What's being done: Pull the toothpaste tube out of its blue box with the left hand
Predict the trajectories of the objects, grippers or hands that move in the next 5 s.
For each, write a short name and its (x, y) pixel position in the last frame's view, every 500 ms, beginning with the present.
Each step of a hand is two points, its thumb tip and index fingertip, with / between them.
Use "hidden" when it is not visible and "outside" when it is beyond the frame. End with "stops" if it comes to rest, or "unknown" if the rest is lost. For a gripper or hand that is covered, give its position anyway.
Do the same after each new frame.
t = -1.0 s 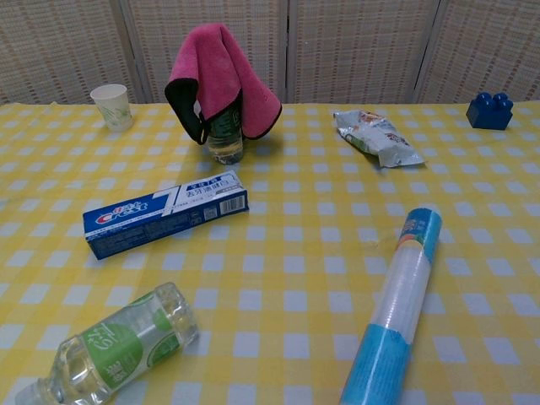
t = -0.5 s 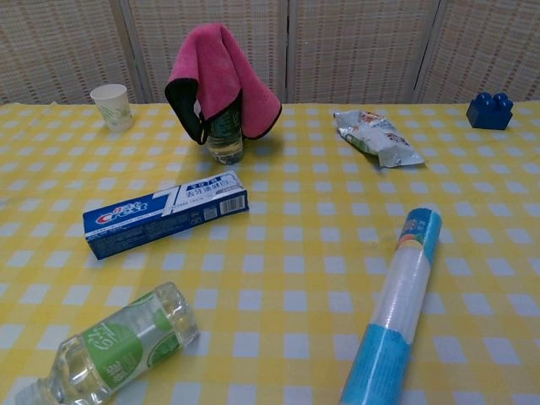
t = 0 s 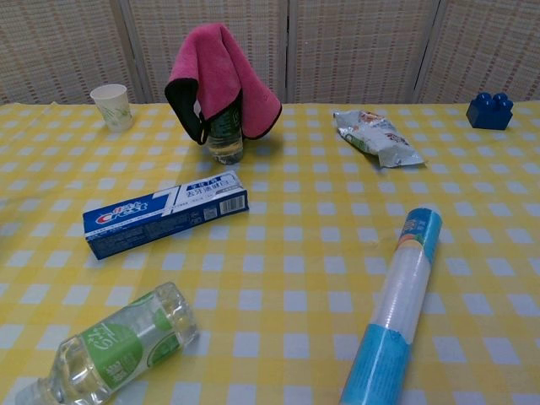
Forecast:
blue toothpaste box: (166, 214) (166, 214) (166, 214) (166, 214) (166, 214) (164, 212) (162, 210) (141, 194) (106, 160) (69, 139) (30, 142)
left robot hand: outside (69, 170)/(115, 89) (103, 195)/(149, 119) (135, 229)/(176, 159) (140, 240)/(170, 177) (136, 234)/(148, 186) (126, 236)/(134, 193) (98, 220)/(113, 178) (57, 178)/(78, 137) (17, 149)/(39, 106) (0, 149)/(8, 105)

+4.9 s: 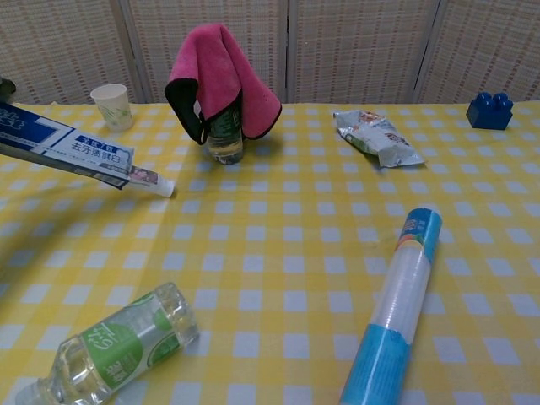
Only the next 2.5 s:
blue toothpaste box: (40, 142) (3, 144) (6, 137) (54, 156) (107, 211) (126, 240)
white toothpaste tube: (121, 170) (117, 176) (113, 182) stops
left robot hand: (0, 149)/(8, 105) outside outside outside (47, 222)/(86, 175) (35, 226)/(89, 156)

